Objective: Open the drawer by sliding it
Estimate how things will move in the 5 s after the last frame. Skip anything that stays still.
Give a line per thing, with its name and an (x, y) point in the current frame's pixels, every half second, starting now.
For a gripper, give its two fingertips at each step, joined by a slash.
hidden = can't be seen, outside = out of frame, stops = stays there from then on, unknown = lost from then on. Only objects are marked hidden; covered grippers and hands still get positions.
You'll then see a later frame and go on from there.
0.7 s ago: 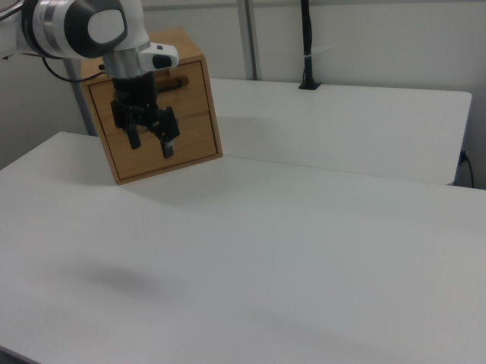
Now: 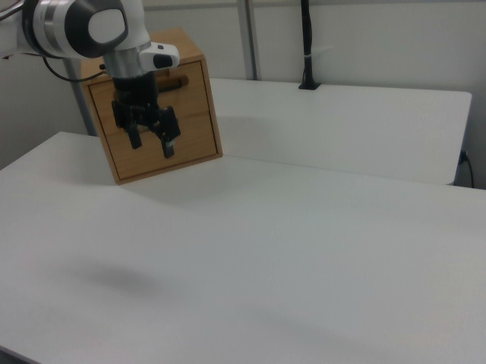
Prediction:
gripper: (170, 156)/(141, 148) (170, 153)/(141, 145) (168, 153)/(146, 136) (185, 126)/(175, 97) (174, 103)/(162, 74) (154, 103)/(142, 77) (155, 109)/(145, 88) (154, 102)/(150, 95) (171, 96)/(169, 90) (163, 105)/(161, 101) (156, 109)/(152, 99)

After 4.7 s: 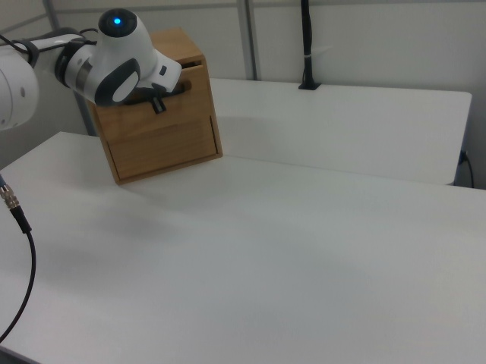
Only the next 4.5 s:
wooden drawer with dark handle: (150, 98) (150, 98) (150, 98) (150, 99) (150, 100) (153, 106) (156, 112) (158, 117) (159, 120) (159, 122)
gripper: (160, 108)/(158, 104) (155, 111)/(147, 93) (158, 122)/(148, 96) (157, 104)/(155, 99) (157, 104)/(155, 99) (160, 111)/(158, 106) (164, 119)/(162, 114) (168, 127)/(166, 122) (167, 129)/(164, 123) (173, 131)/(158, 104)

